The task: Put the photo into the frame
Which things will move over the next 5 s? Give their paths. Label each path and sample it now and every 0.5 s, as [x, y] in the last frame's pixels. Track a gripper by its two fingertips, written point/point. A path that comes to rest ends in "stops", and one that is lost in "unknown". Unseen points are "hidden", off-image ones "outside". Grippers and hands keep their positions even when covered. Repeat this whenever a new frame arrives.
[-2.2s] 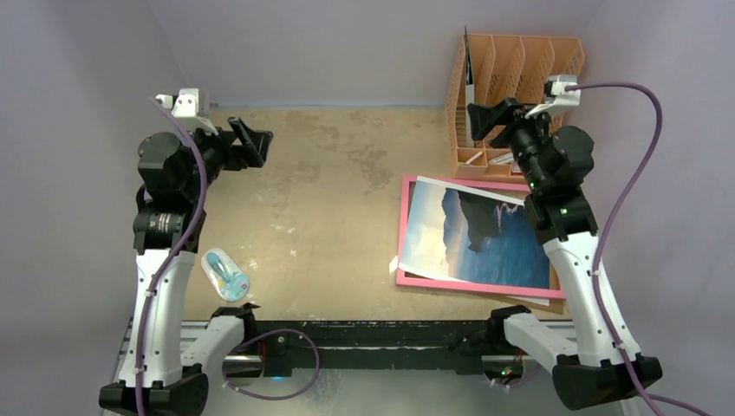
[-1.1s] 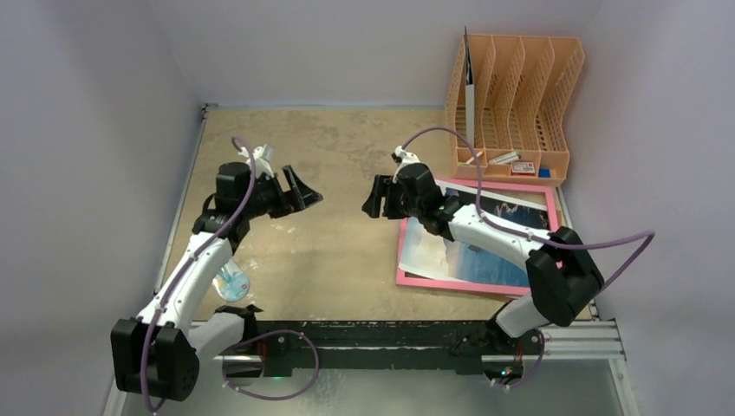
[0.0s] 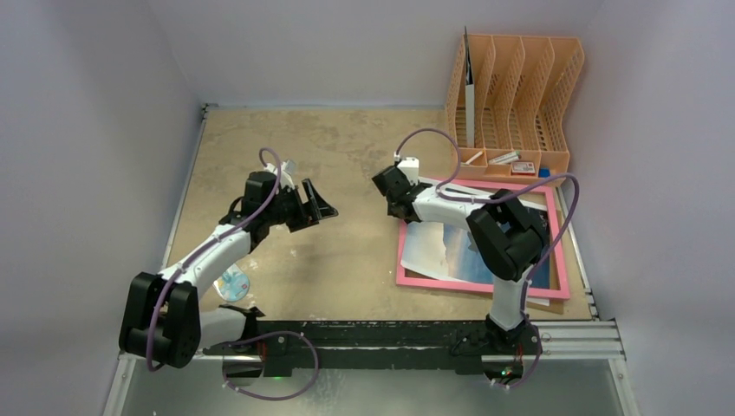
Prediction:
pink wooden picture frame: [481, 236] [475, 233] [469, 231] [464, 229] [466, 228] [469, 225] [463, 216] [436, 193] [405, 175] [392, 178] [392, 183]
robot's left gripper: [319, 220]/[336, 212] [319, 224]/[336, 215] [345, 225]/[361, 221] [380, 223]/[393, 221] [405, 234]/[408, 232] [405, 230]/[408, 229] [406, 208]/[410, 206] [375, 174]/[377, 171] [336, 156]/[337, 152] [324, 156]/[325, 152] [324, 160]/[325, 156]
robot's right gripper: [399, 207]/[409, 207] [397, 204]/[405, 204] [396, 181]/[401, 182] [396, 179]/[401, 181] [398, 176]/[403, 178] [398, 167]/[415, 174] [410, 132]/[438, 140] [410, 146]/[440, 140] [384, 197]/[407, 177] [371, 228]/[385, 199] [354, 249]/[366, 221]

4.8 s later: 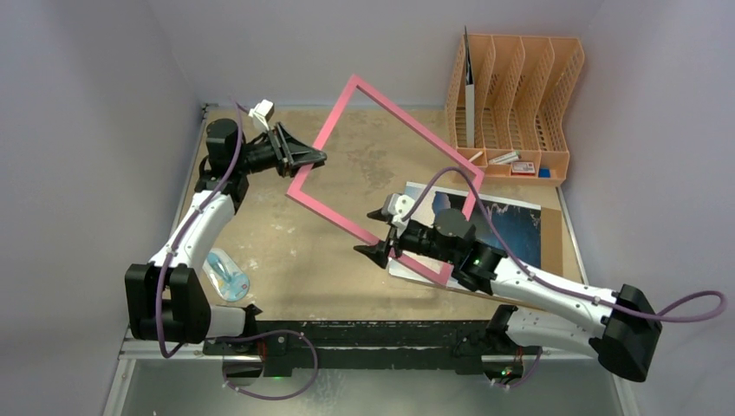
pink wooden picture frame: [392, 182] [392, 185] [390, 181] [375, 164] [346, 172] [317, 180] [310, 175] [321, 159] [340, 149] [354, 146] [358, 150]
robot's left gripper: [324, 159]/[325, 155] [324, 162]/[325, 157] [324, 158]/[325, 153] [299, 120]/[308, 110] [220, 89]/[250, 76] [194, 108]/[224, 89] [202, 115]/[232, 95] [244, 164]/[270, 146] [270, 186]/[292, 168] [285, 189]/[305, 171] [289, 181]/[310, 163]
robot's right gripper: [354, 245]/[366, 216] [351, 245]/[360, 227] [355, 236]/[358, 231] [336, 211]/[339, 205] [310, 208]/[313, 203] [270, 187]/[273, 185] [271, 149]/[273, 151] [298, 114]/[299, 118] [329, 95]/[328, 99] [361, 85]/[360, 91] [363, 91]/[362, 97]

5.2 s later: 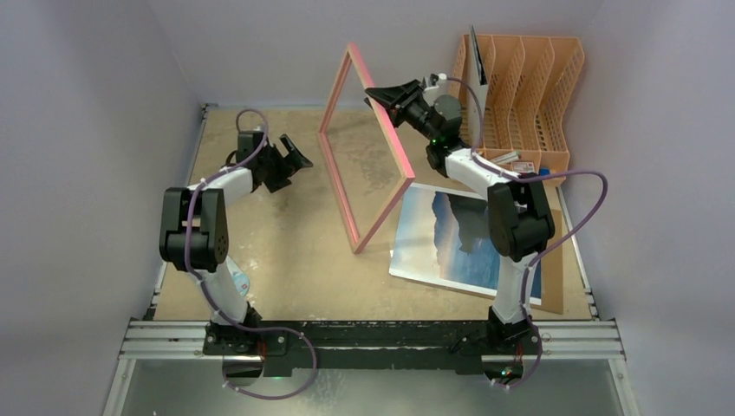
pink wooden picture frame: [359, 152] [364, 153] [371, 155] [373, 158] [344, 185] [311, 194] [305, 198] [308, 203] stops
robot's left gripper: [290, 181]/[311, 164] [298, 179]/[318, 163] [296, 180]/[316, 164] [285, 170]/[308, 155] [275, 162]/[300, 148] [273, 177]/[298, 165] [270, 184]/[297, 172] [285, 186]/[311, 175] [351, 200]/[372, 193] [383, 221]/[402, 217] [382, 234]/[396, 231]
robot's right gripper: [366, 92]/[365, 100] [370, 98]/[377, 109] [378, 105]/[388, 109] [390, 111]/[399, 111] [374, 147]/[379, 149] [347, 165]/[351, 167] [348, 171]/[358, 179] [364, 168]/[381, 177] [404, 209]/[425, 215] [426, 217]/[446, 229] [444, 229]/[461, 244]

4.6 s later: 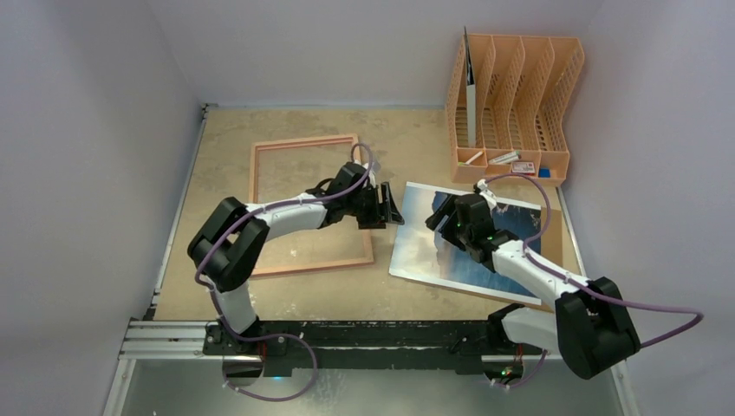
clear plastic sheet: [466, 242] [466, 242] [466, 242] [468, 242] [468, 242] [469, 241] [469, 239] [466, 232] [458, 220] [439, 205] [403, 187]
robot's left gripper: [386, 225]/[402, 221] [382, 234]/[396, 231] [387, 235]/[398, 232] [392, 237]/[406, 232] [400, 238]/[408, 233] [401, 232]/[404, 231] [401, 230]/[402, 230] [399, 220]/[400, 219] [397, 197]/[398, 197] [377, 175]/[378, 175] [340, 139]/[342, 139]
robot's right gripper: [428, 221]/[447, 233] [451, 229]/[467, 245] [457, 227]/[473, 243] [454, 220]/[470, 235] [453, 218]/[468, 234] [453, 218]/[467, 233] [453, 218]/[468, 233] [459, 199]/[480, 215] [444, 172]/[466, 181] [421, 165]/[443, 165] [405, 142]/[425, 133]

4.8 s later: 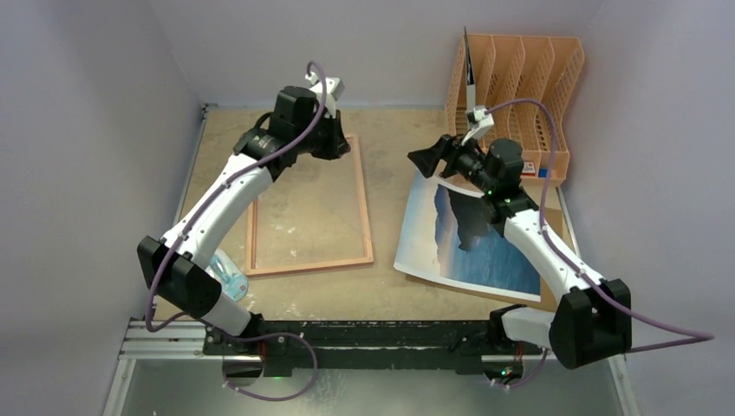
clear plastic sheet: [411, 191] [387, 181] [363, 179] [357, 189] [351, 198] [348, 204] [347, 208] [355, 200] [363, 191] [372, 180] [386, 156]
robot's left gripper: [348, 147]/[349, 147] [331, 133]/[332, 133] [310, 144]/[312, 145] [303, 163]/[305, 164] [302, 164]/[303, 166] [301, 164]/[303, 166] [306, 164]/[308, 166] [290, 148]/[319, 168] [242, 122]/[282, 139] [280, 147]/[310, 155] [331, 156]/[355, 154]
robot's right gripper: [410, 153]/[430, 147] [394, 132]/[411, 116] [368, 129]/[379, 104] [361, 151]/[362, 120] [369, 162]/[364, 137] [376, 177]/[371, 159] [381, 187]/[377, 173] [382, 179]/[382, 179] [400, 152]/[400, 152] [428, 111]/[428, 111] [446, 91]/[446, 91]

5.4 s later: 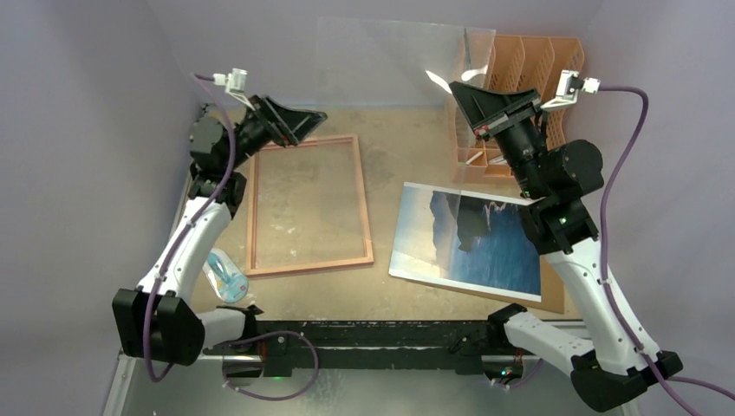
clear plastic sheet: [394, 145] [392, 138] [384, 136] [376, 129] [362, 121] [363, 117] [364, 113] [358, 114] [342, 127] [328, 149] [323, 161]
robot's left gripper: [313, 113]/[327, 115] [324, 118]/[321, 125] [321, 124]/[320, 125] [311, 116]/[311, 117] [304, 97]/[303, 97] [303, 95]/[303, 96] [306, 94]/[306, 94] [300, 110]/[315, 109] [235, 170]/[267, 157] [228, 204]/[249, 195] [249, 206]/[257, 201]
robot's right gripper: [454, 81]/[454, 81] [452, 73]/[452, 73] [451, 76]/[451, 76] [445, 101]/[449, 98] [439, 148]/[438, 132] [431, 127]/[430, 119] [431, 109]/[431, 109] [424, 97]/[424, 97] [408, 108]/[408, 108] [384, 116]/[384, 116] [372, 134]/[372, 134]

